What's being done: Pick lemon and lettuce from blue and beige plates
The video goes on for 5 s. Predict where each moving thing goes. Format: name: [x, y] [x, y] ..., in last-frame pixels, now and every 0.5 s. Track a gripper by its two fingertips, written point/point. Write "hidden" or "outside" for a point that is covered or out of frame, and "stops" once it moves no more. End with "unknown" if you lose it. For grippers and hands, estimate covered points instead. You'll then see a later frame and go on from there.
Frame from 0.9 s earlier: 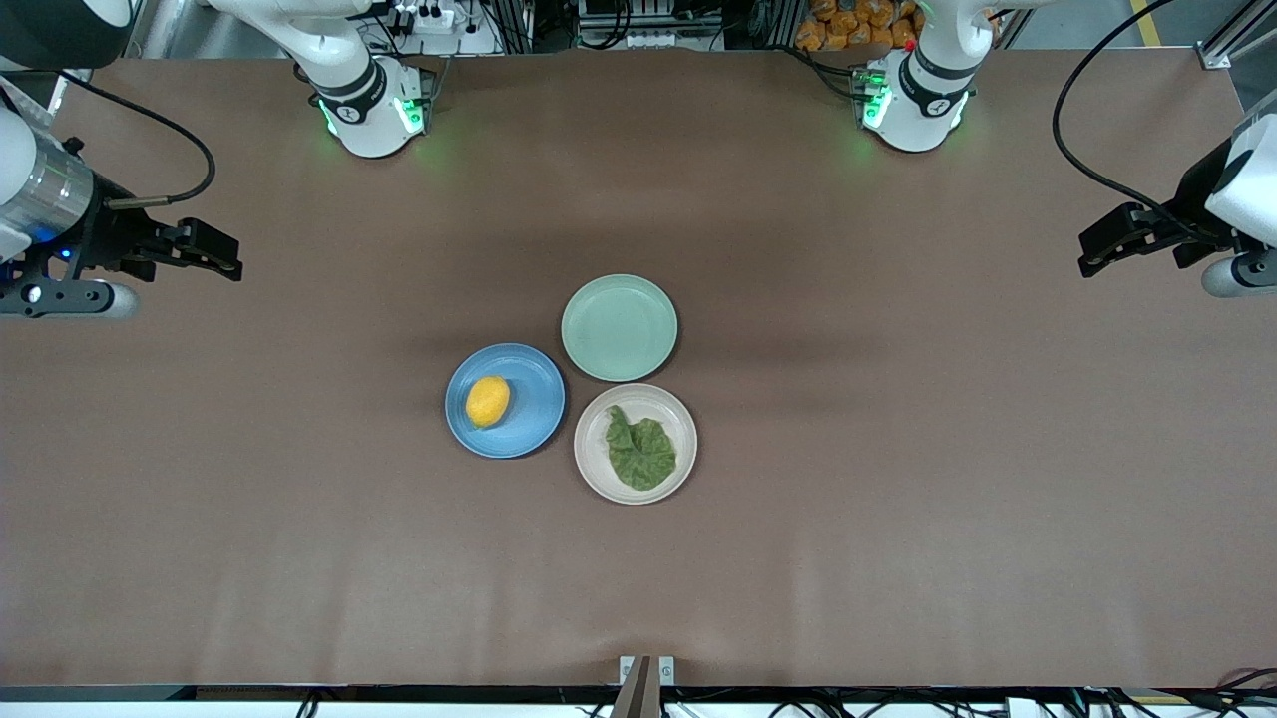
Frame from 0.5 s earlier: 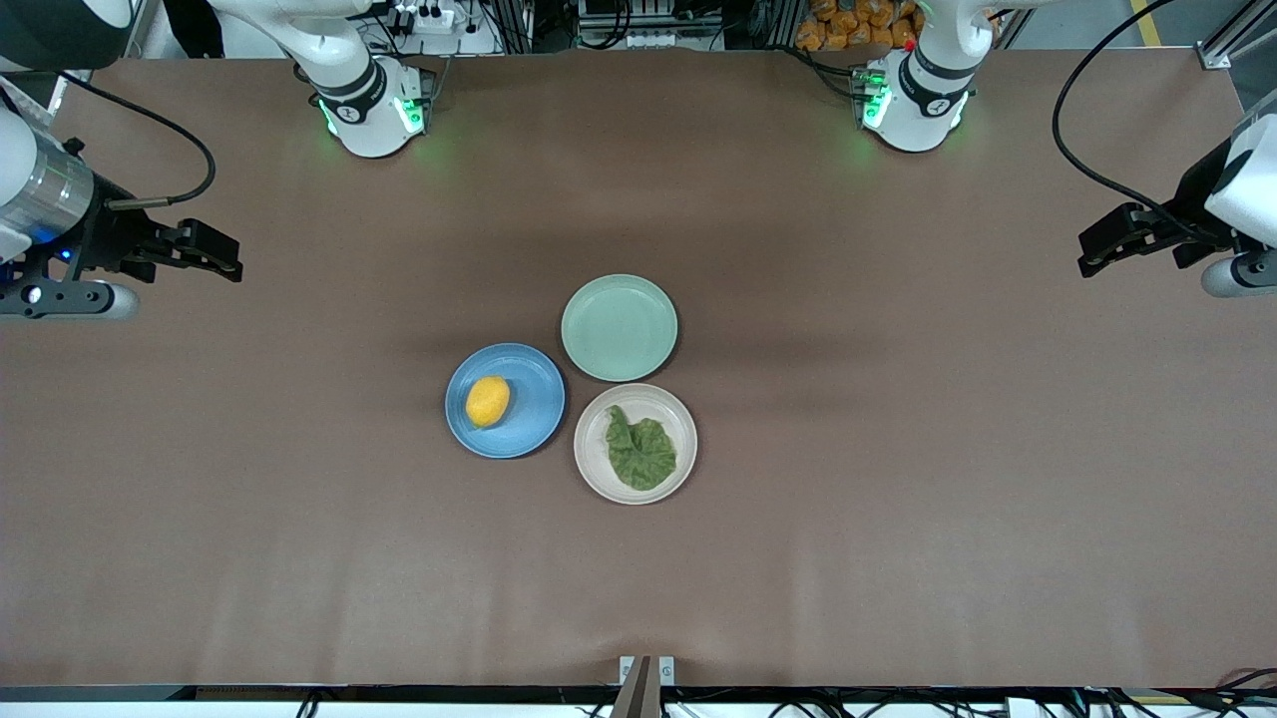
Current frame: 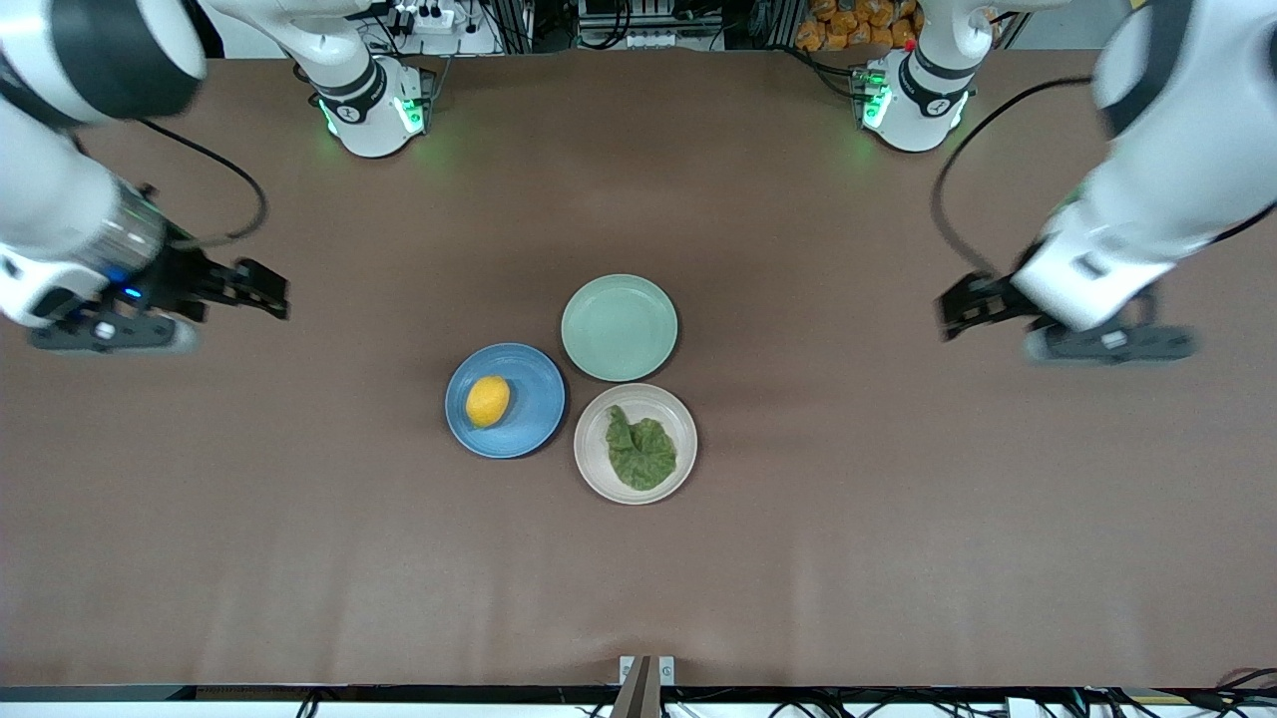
yellow lemon: [487, 401] [487, 401] [487, 401] [488, 400] [488, 401] [449, 394] [389, 385] [347, 386] [330, 386] stops
green lettuce leaf: [641, 449] [641, 449] [641, 449] [641, 449] [641, 449] [641, 449] [641, 453] [647, 464] [654, 471] hidden hidden
robot's left gripper: [950, 334]/[1030, 335] [739, 409]/[807, 418] [627, 428]/[684, 444] [612, 429]/[664, 448] [604, 432]/[653, 452] [608, 435]/[657, 455] [615, 441]/[649, 456] [631, 456]/[645, 462] [649, 463]/[653, 465] [697, 448]/[700, 448] [864, 466]/[869, 465]
robot's right gripper: [208, 315]/[284, 312] [359, 368]/[419, 371] [444, 393]/[492, 409] [457, 392]/[502, 408] [476, 396]/[505, 409] [427, 390]/[461, 396] [374, 386]/[409, 385] [329, 388]/[363, 384] [308, 386]/[341, 381] [298, 378]/[349, 372] [232, 377]/[290, 372]

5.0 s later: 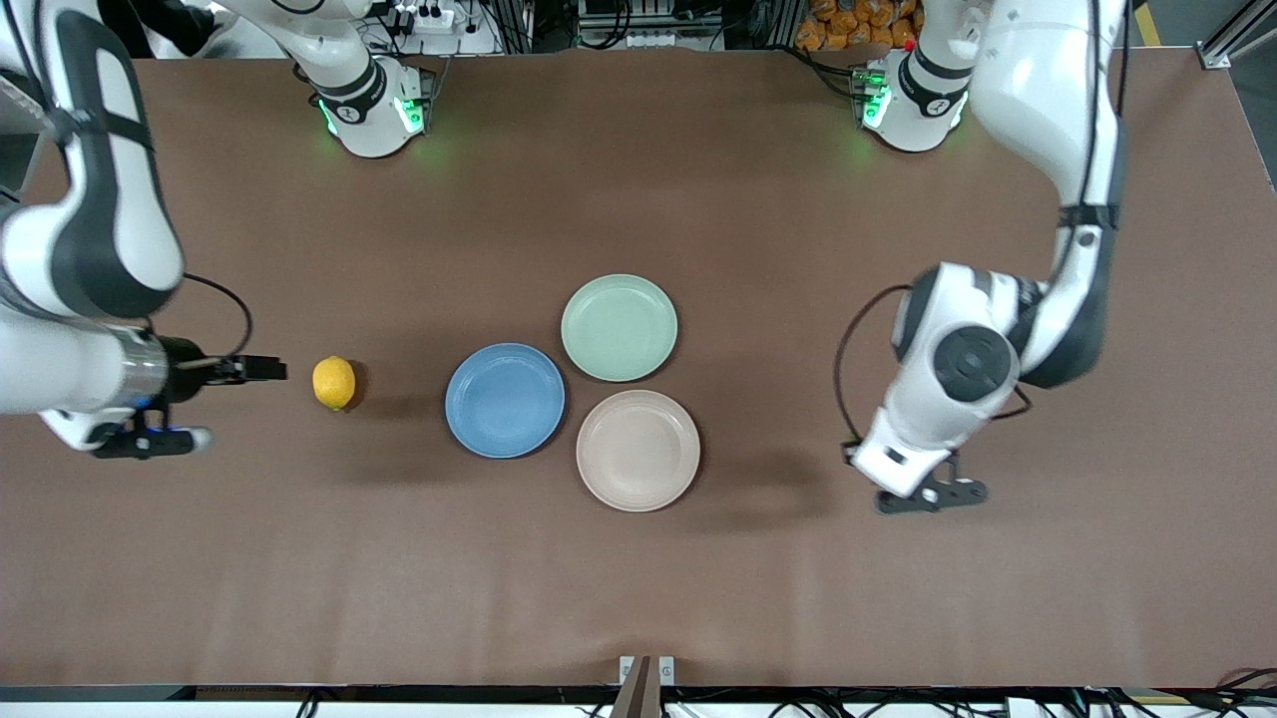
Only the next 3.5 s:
robot's left gripper: [874, 467]/[879, 467] [929, 481]/[966, 475] [928, 464]/[995, 455] [1009, 363]/[1093, 357] [1056, 307]/[1144, 299] [1065, 284]/[1153, 277] [1060, 284]/[1147, 277] [1083, 287]/[1170, 277]
robot's right gripper: [225, 376]/[284, 372] [158, 330]/[229, 332] [161, 277]/[239, 280] [159, 273]/[236, 278] [161, 274]/[238, 278] [152, 279]/[230, 281] stops

